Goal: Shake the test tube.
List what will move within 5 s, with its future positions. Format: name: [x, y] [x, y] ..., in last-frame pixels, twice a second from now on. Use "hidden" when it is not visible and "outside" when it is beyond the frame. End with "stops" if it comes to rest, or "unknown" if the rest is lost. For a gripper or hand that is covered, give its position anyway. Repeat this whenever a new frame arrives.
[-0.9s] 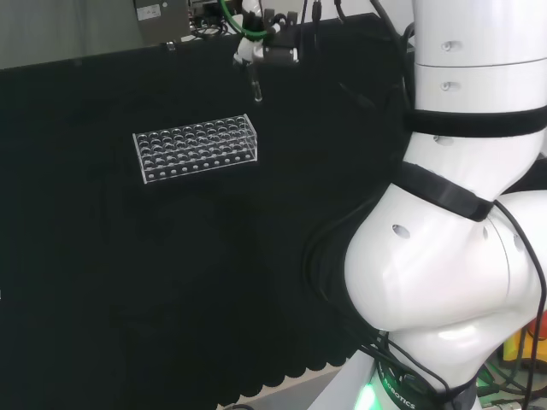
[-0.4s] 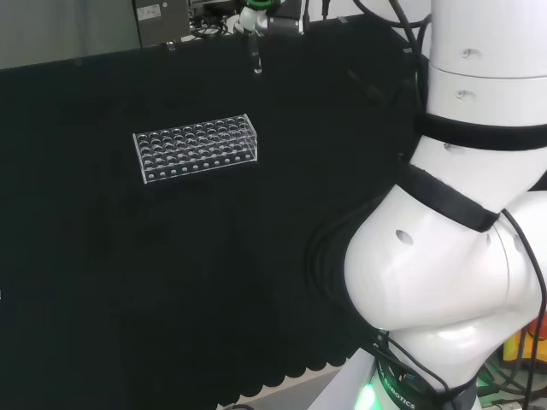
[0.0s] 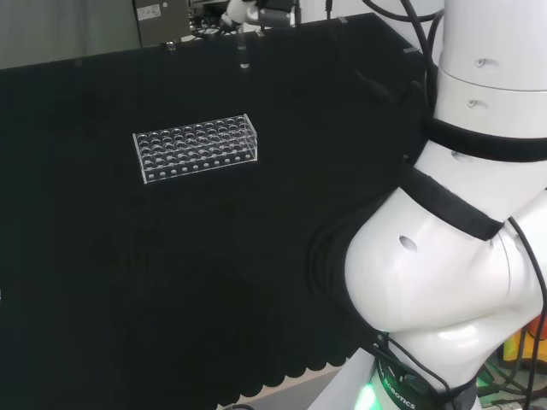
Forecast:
clear glass test tube: [242, 47] [187, 57] [197, 57] [210, 56] [229, 53] [248, 49] [181, 59] [167, 64] [236, 59] [282, 49] [243, 54]
robot's hand: [231, 22] [170, 29] [145, 28] [217, 27] [304, 15] [260, 21] [157, 33] [147, 37] [244, 38] [299, 29] [257, 31]

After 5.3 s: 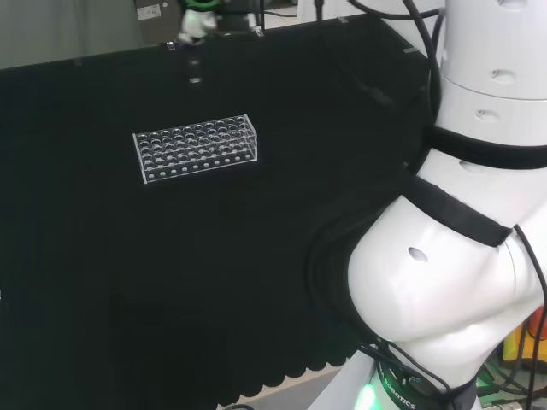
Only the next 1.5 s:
clear glass test tube: [194, 63] [142, 73] [175, 72] [221, 66]
robot's hand: [197, 40] [131, 51] [177, 50] [248, 36]

